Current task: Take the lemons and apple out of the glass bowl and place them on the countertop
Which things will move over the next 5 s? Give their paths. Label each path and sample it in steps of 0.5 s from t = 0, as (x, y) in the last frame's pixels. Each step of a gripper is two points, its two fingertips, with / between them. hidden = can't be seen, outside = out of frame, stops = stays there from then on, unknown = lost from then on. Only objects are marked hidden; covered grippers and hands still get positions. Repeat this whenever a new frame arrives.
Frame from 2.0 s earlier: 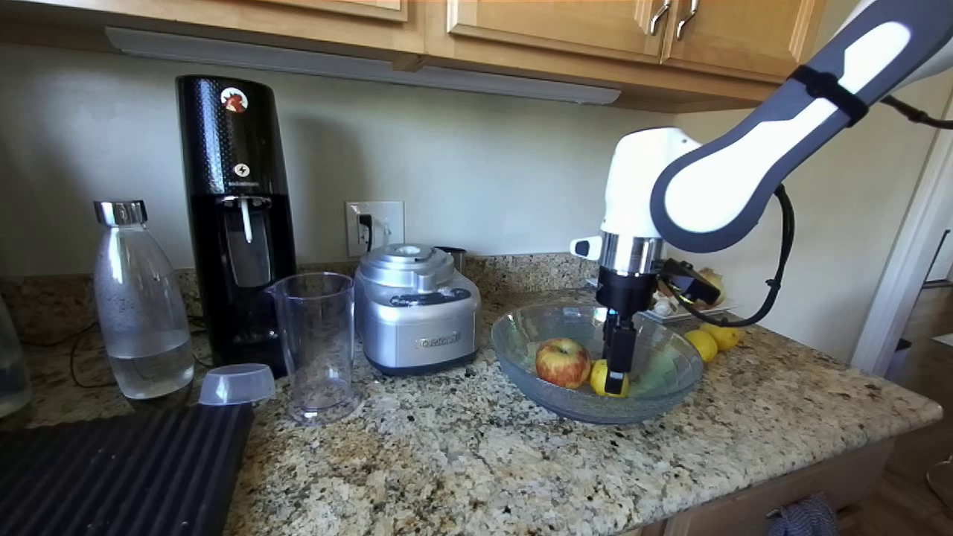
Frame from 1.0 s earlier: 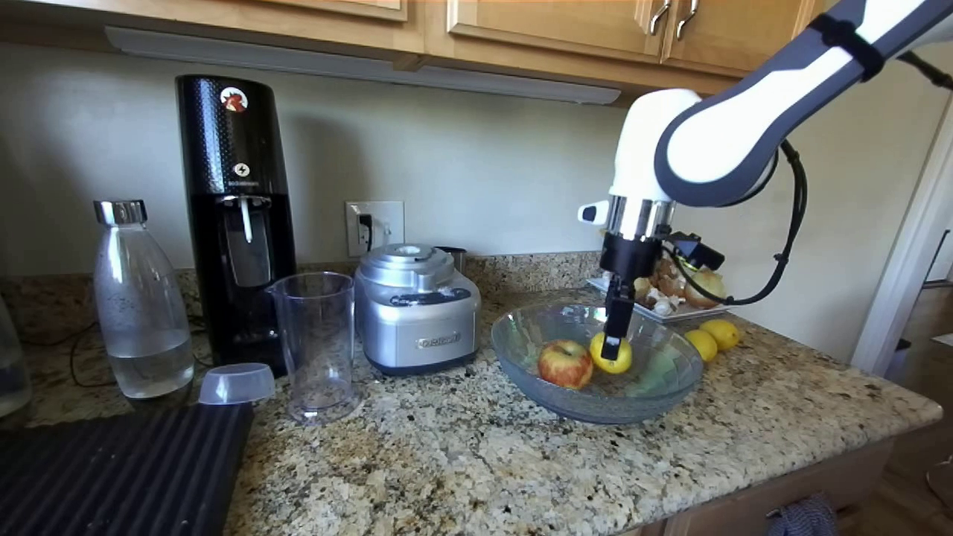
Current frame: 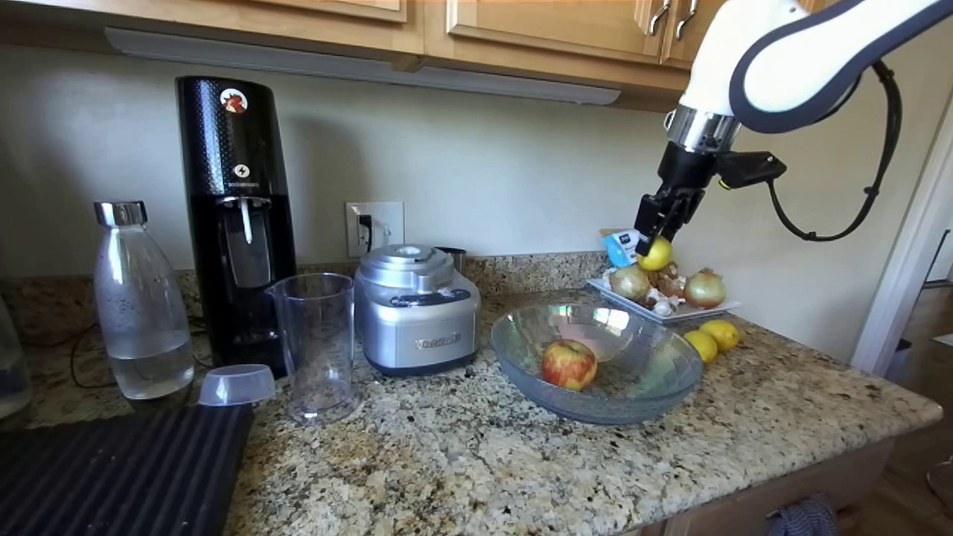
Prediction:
yellow lemon: (654, 253) (669, 278) (670, 305) (665, 319) (663, 328) stops
gripper: (661, 245)/(642, 252) (683, 272)/(657, 276) (684, 304)/(655, 305) (677, 317)/(647, 317) (678, 316)/(637, 316) (665, 287)/(620, 288) (645, 262)/(605, 264) (628, 272)/(595, 277) (619, 302)/(593, 315) (593, 335)/(571, 353) (574, 344)/(557, 366)

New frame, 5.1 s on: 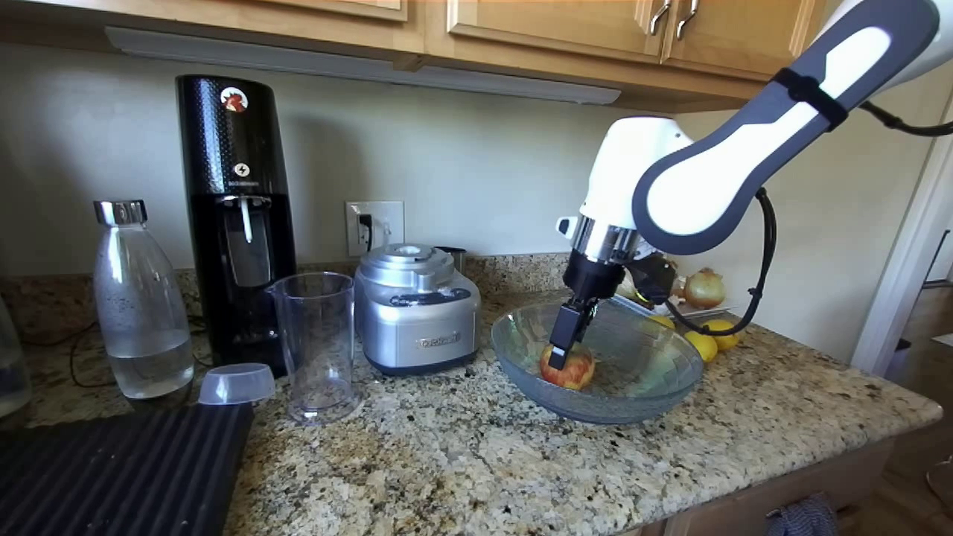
red-yellow apple: (567, 365) (567, 366) (567, 366) (574, 360) (601, 323) (632, 279) (654, 277) (675, 276) (706, 290) (731, 310) (738, 337)
gripper: (573, 345)/(556, 366) (570, 349)/(557, 373) (569, 352)/(558, 373) (574, 354)/(561, 374) (601, 311)/(585, 325) (649, 262)/(628, 271) (667, 263)/(645, 272) (679, 267)/(656, 275) (713, 273)/(687, 282) (747, 301)/(718, 314) (747, 329)/(718, 341)

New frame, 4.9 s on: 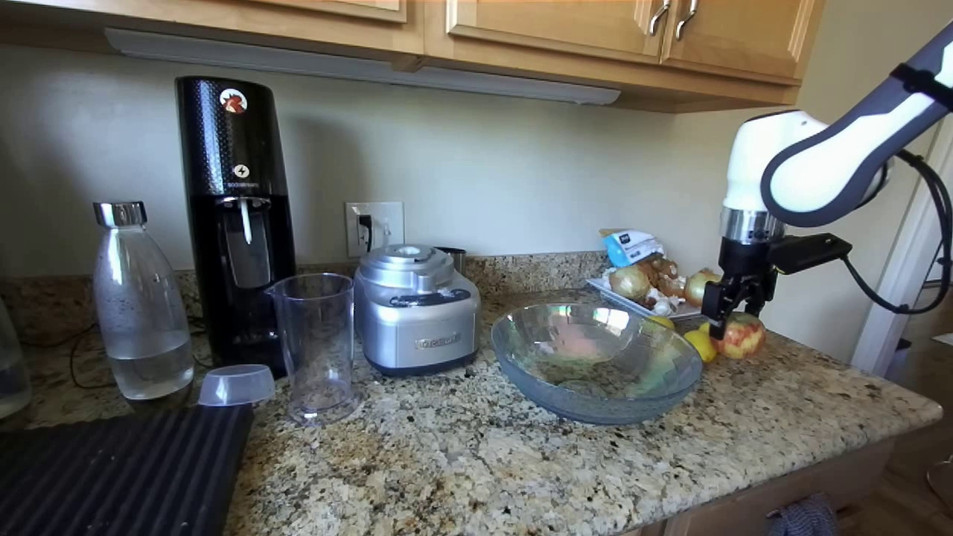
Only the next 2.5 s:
red-yellow apple: (737, 335) (743, 347) (750, 357) stops
gripper: (747, 325)/(718, 337) (752, 334)/(723, 346) (763, 350)/(733, 362) (762, 343)/(728, 357) (754, 313)/(720, 324) (765, 282)/(729, 291)

